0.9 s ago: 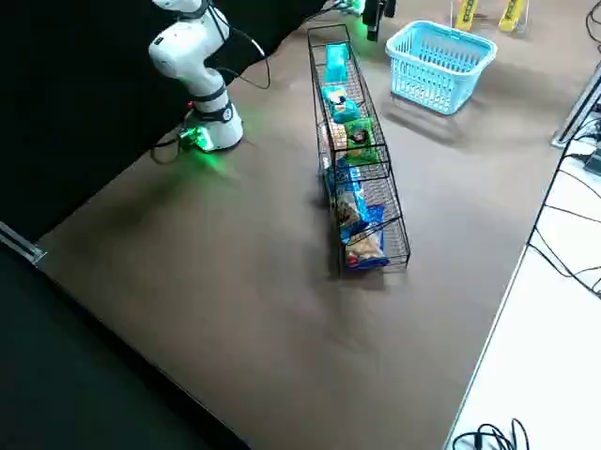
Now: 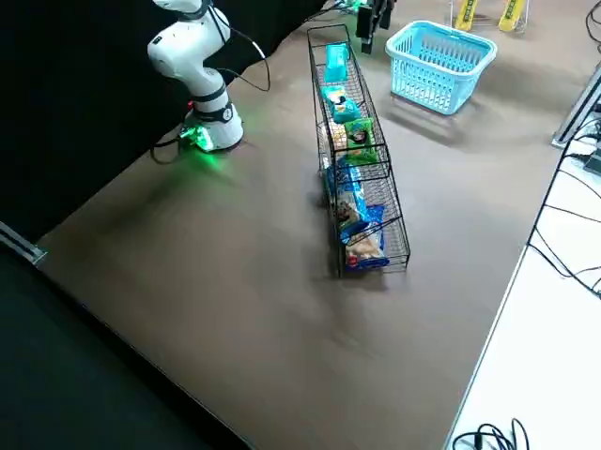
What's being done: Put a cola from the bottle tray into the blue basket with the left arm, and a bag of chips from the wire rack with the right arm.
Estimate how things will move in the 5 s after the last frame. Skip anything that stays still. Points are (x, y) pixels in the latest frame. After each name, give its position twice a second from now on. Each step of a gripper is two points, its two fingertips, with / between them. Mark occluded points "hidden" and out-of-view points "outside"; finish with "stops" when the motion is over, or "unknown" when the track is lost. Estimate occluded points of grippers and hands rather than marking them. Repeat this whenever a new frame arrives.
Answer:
teal chip bag: (340, 103) (340, 103) (339, 103) (338, 103) (336, 103) (335, 98) (335, 92) (345, 75) (360, 53) (377, 38) (402, 35)
left gripper: (366, 53)/(384, 28) (368, 71)/(370, 48) (360, 82)/(358, 61) (350, 90)/(347, 73) (340, 98)/(336, 84) (339, 93)/(335, 83) (338, 85)/(336, 80) (350, 66)/(348, 62) (367, 44)/(365, 40) (386, 30)/(386, 26) (413, 27)/(412, 23)

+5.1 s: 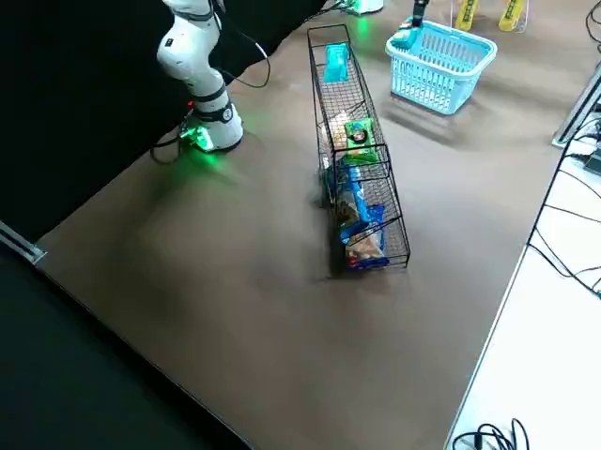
teal chip bag: (406, 35) (415, 49) (425, 64) (434, 78) stops
red cola bottle: hidden hidden hidden hidden hidden hidden (431, 27) (427, 38) (422, 51) (419, 61) (419, 61)
left gripper: (417, 26)/(416, 22) (430, 34)/(428, 29) (444, 41)/(440, 35) (457, 48)/(452, 42) (464, 53)/(458, 46) (437, 48)/(437, 36) (409, 42)/(416, 27) (395, 43)/(404, 24) (383, 45)/(394, 23) (373, 45)/(386, 21) (372, 38)/(387, 15)
right gripper: outside outside outside outside outside outside (439, 10)/(435, 5) (438, 22)/(433, 13) (437, 35)/(431, 22) (436, 45)/(429, 30) outside

